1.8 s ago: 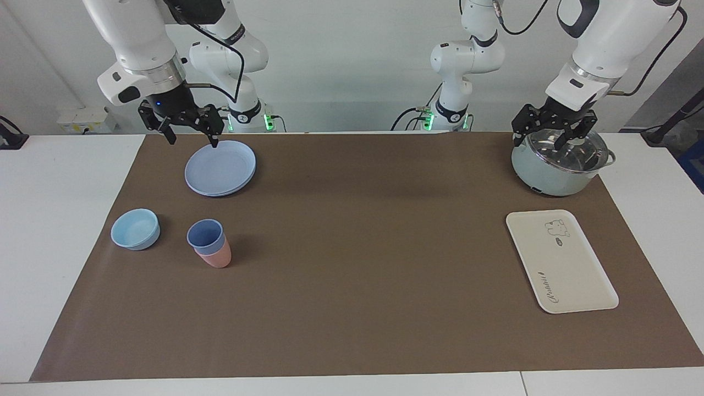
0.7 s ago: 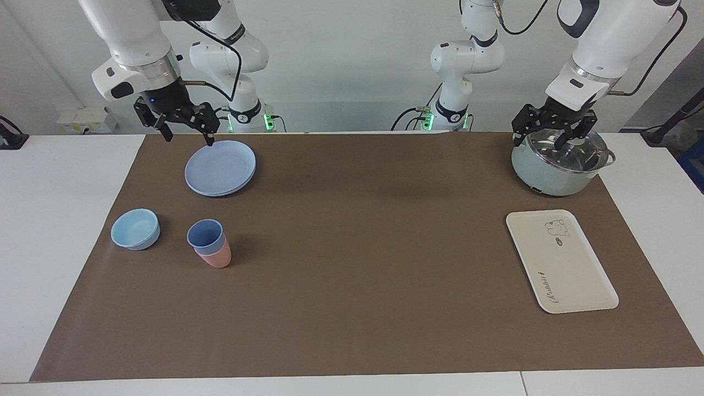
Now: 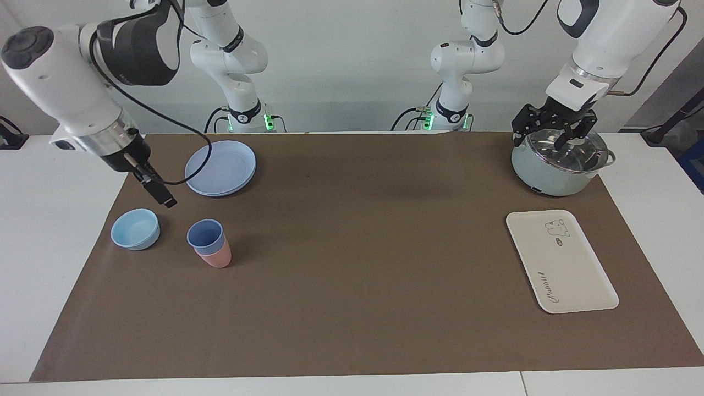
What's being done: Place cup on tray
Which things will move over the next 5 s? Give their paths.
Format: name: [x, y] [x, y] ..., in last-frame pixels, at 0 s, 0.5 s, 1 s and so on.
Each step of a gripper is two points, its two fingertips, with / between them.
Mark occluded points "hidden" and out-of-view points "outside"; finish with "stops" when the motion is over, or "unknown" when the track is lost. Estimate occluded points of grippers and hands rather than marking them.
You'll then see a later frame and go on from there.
blue cup: [210, 242] [210, 242] [210, 242] [210, 242] [210, 242] [211, 242] [228, 238] [263, 222] [297, 206] [328, 192] [338, 192]
pink cup: [213, 250] [213, 250] [213, 250] [213, 250] [213, 250] [214, 250] [230, 246] [263, 232] [296, 217] [326, 204] [335, 204]
robot's left gripper: [519, 143]/[557, 146] [519, 143]/[557, 146] [519, 143]/[557, 146] [519, 143]/[557, 146] [519, 143]/[557, 146] [519, 143]/[557, 146] [519, 143]/[557, 146] [519, 143]/[557, 146] [519, 143]/[557, 146] [514, 139]/[551, 142] [448, 155]/[480, 149]
robot's right gripper: [155, 181]/[171, 204] [152, 230]/[161, 257] [169, 255]/[173, 283] [192, 250]/[196, 277] [203, 242]/[207, 269] [211, 240]/[214, 267] [230, 241]/[232, 263] [265, 227]/[269, 249] [302, 210]/[308, 232] [322, 200]/[329, 222] [334, 200]/[340, 223]

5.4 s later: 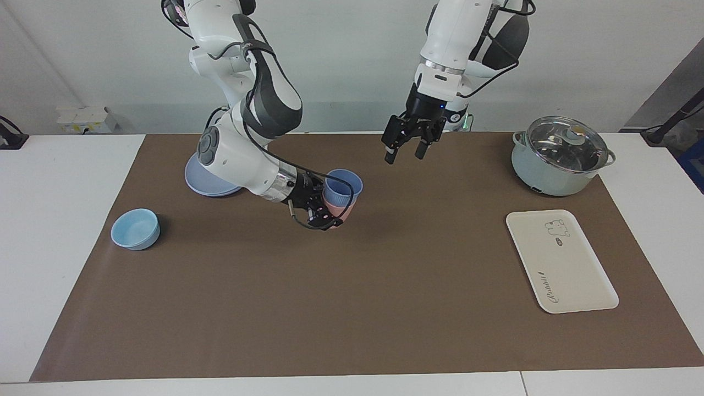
blue cup: [340, 192] [340, 192] [340, 192] [340, 189] [386, 166] [504, 188] [567, 227] [567, 239] stops
pink cup: [338, 204] [338, 204] [338, 204] [337, 204] [324, 208] [281, 228] [238, 248] [222, 253] [216, 253] [212, 254] [209, 254]
robot's left gripper: [389, 162]/[416, 158] [355, 176]/[379, 174] [342, 183]/[362, 182] [354, 184]/[355, 184] [399, 144]/[401, 144] [524, 179]/[525, 179] [583, 219]/[584, 218] [585, 233]/[586, 232] [582, 218]/[602, 216] [565, 165]/[601, 166] [501, 154]/[537, 157]
robot's right gripper: [334, 201]/[340, 223] [334, 201]/[339, 223] [334, 201]/[339, 223] [332, 201]/[337, 224] [326, 206]/[330, 229] [286, 223]/[282, 248] [248, 241]/[240, 266] [230, 247]/[222, 272] [223, 249]/[215, 273] [194, 245]/[195, 267] [160, 237]/[181, 248]

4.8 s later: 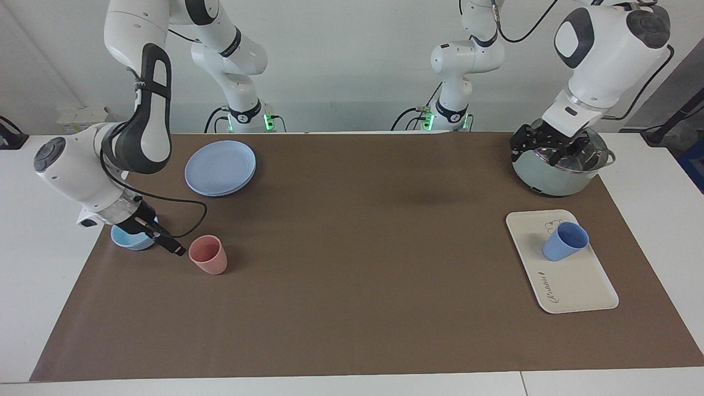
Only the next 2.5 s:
robot's left gripper: [517, 159]/[552, 162] [493, 151]/[529, 154] [520, 144]/[558, 145] stops
robot's right gripper: [166, 239]/[182, 253] [159, 236]/[189, 240] [174, 205]/[211, 205] [177, 177]/[215, 175] [174, 152]/[215, 151] [177, 150]/[218, 148]

